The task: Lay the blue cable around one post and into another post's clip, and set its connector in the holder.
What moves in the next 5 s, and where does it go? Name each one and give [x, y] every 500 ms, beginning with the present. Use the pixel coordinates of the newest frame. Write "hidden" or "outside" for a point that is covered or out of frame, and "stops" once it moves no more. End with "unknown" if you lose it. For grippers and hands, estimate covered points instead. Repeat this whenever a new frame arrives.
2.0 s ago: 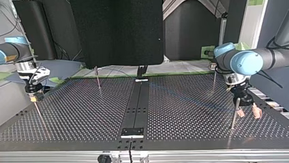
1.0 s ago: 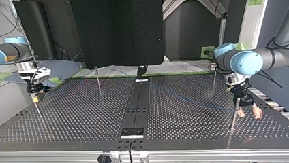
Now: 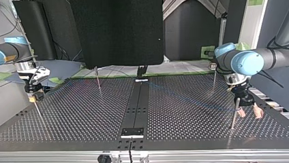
robot's left gripper: [248, 111] [251, 108] [235, 97] [238, 97] [236, 89] [250, 84] [251, 92] [247, 99] [256, 104] [250, 99] [245, 101]

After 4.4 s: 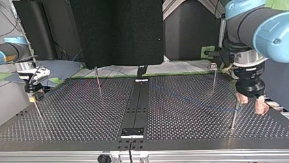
robot's left gripper: [251, 100] [246, 100] [244, 101] [245, 100] [245, 100] [245, 100] [244, 99] [223, 91] [196, 79] [175, 65] [163, 49]

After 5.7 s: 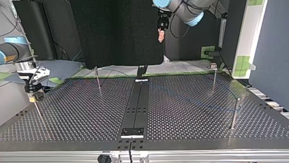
robot's left gripper: [161, 33] [168, 31] [170, 28] [168, 32] [167, 36] [166, 41] [166, 45] [168, 48] [169, 45] stops

